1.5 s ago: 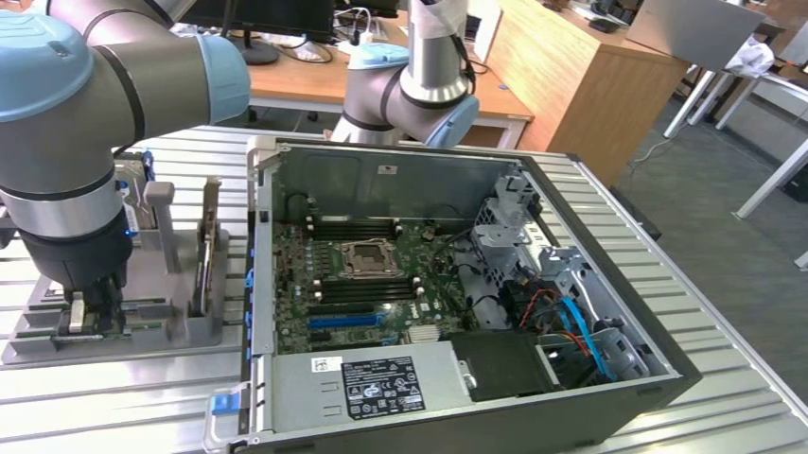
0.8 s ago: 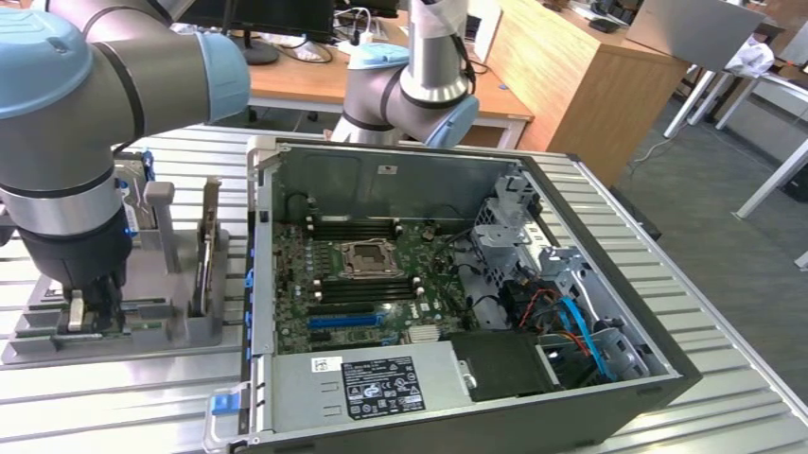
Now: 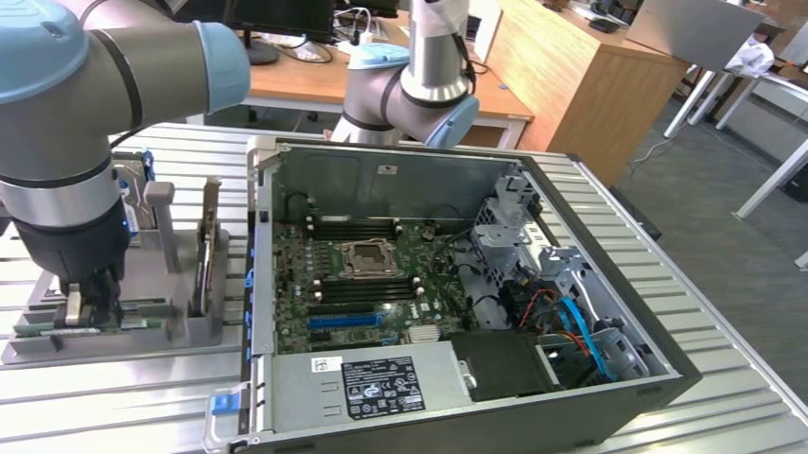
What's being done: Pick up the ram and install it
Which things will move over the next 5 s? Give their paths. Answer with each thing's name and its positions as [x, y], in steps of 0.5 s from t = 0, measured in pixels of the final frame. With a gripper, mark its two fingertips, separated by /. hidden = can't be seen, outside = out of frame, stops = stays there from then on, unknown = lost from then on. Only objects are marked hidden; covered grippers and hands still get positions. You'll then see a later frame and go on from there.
green RAM stick: [88, 328] [87, 324] [84, 320] [81, 313] [77, 305] [74, 297] [70, 289] [67, 279] [63, 269] [60, 260] [57, 251]
gripper: [111, 323]/[111, 324] [110, 319]/[109, 321] [108, 315]/[108, 316] [106, 308]/[105, 309] [103, 301]/[102, 302] [99, 292]/[99, 293] [96, 283]/[96, 284] [92, 274]/[92, 275] [89, 264]/[88, 265] [85, 255]/[85, 256] [82, 247]/[82, 248]

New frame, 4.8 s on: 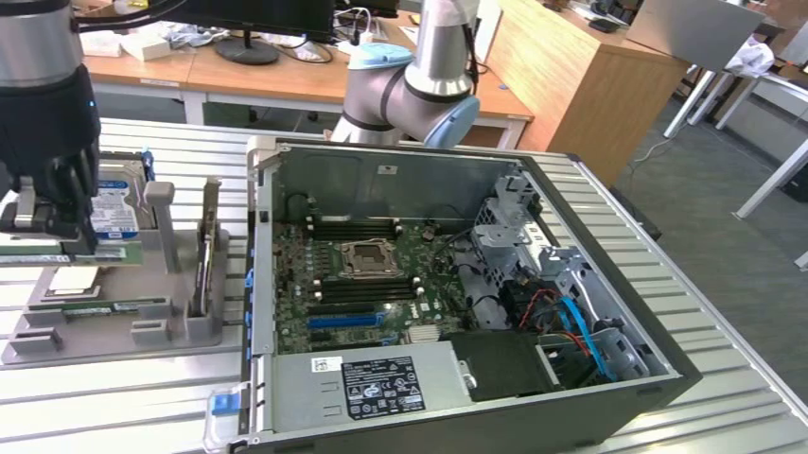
green RAM stick: [58, 255] [55, 246] [52, 238] [49, 230] [46, 221] [43, 212] [40, 202] [39, 197] [37, 191] [35, 186] [38, 184]
gripper: [83, 250]/[83, 251] [80, 242]/[80, 243] [77, 233]/[77, 234] [74, 224]/[73, 225] [70, 215]/[69, 216] [66, 205]/[66, 206] [63, 195]/[62, 196] [59, 186]/[58, 187] [56, 177]/[55, 178] stops

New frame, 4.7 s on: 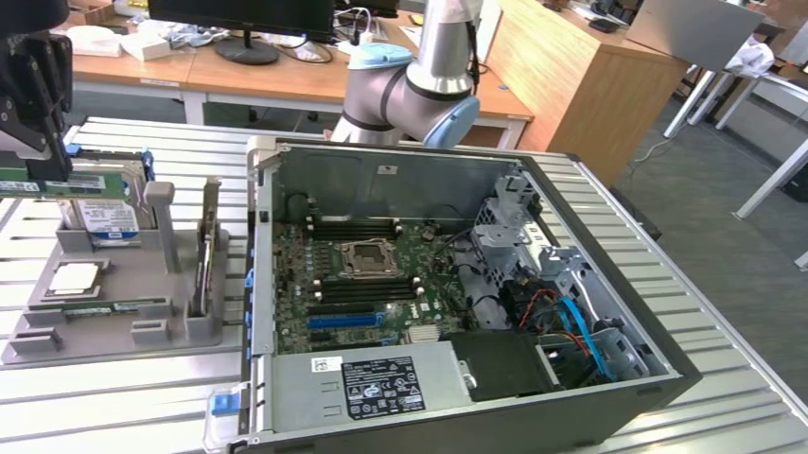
green RAM stick: [34, 184] [40, 184] [47, 184] [57, 184] [70, 184] [86, 185] [104, 185] [121, 186] [139, 187] [158, 188] [190, 188]
gripper: [55, 175]/[54, 176] [58, 175]/[57, 177] [66, 176]/[66, 177] [79, 176]/[79, 177] [96, 177]/[96, 178] [115, 178]/[115, 179] [133, 178]/[133, 179] [150, 179]/[150, 180] [168, 180]/[167, 181] [185, 180]/[185, 181] [202, 181]/[202, 182]

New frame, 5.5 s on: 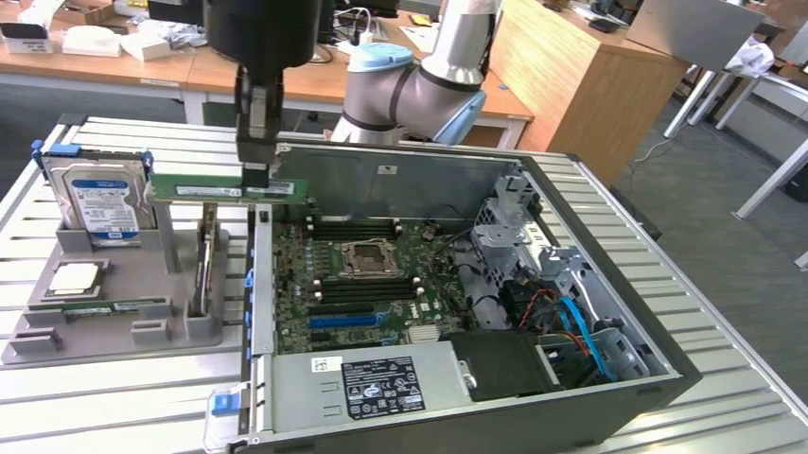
green RAM stick: [230, 189] [245, 190] [261, 190] [276, 190] [292, 191] [307, 191] [322, 192] [338, 192] [353, 193] [369, 194] [382, 194]
gripper: [254, 183]/[254, 184] [270, 183]/[270, 184] [286, 184]/[286, 185] [301, 185]/[301, 185] [315, 185]/[315, 186] [329, 186]/[329, 186] [344, 186]/[344, 187] [360, 187]/[360, 188] [375, 187]/[375, 188] [390, 188]/[391, 189] [403, 188]/[404, 189]

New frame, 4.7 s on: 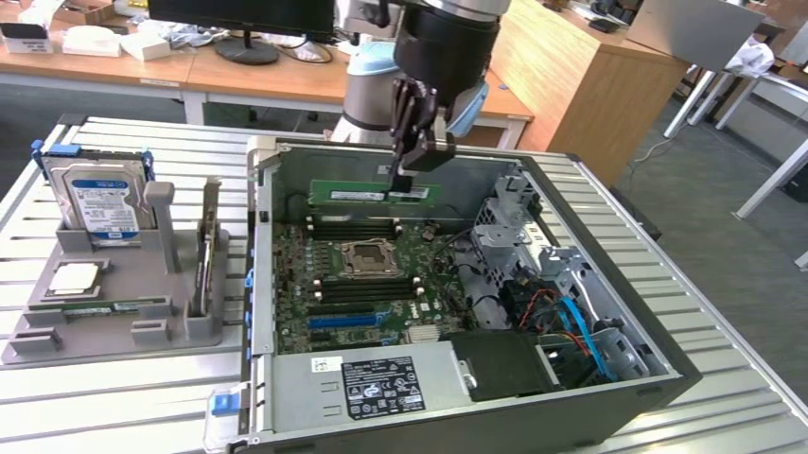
green RAM stick: [375, 194] [387, 194] [398, 194] [408, 194] [408, 194] [408, 192] [407, 189] [405, 186] [404, 183] stops
gripper: [396, 188]/[396, 189] [408, 188]/[408, 189] [420, 189]/[420, 190] [430, 189]/[430, 190] [431, 189]/[431, 190] [430, 187]/[430, 188] [428, 183]/[428, 184] [427, 180]/[427, 181] [426, 178]/[426, 179] stops

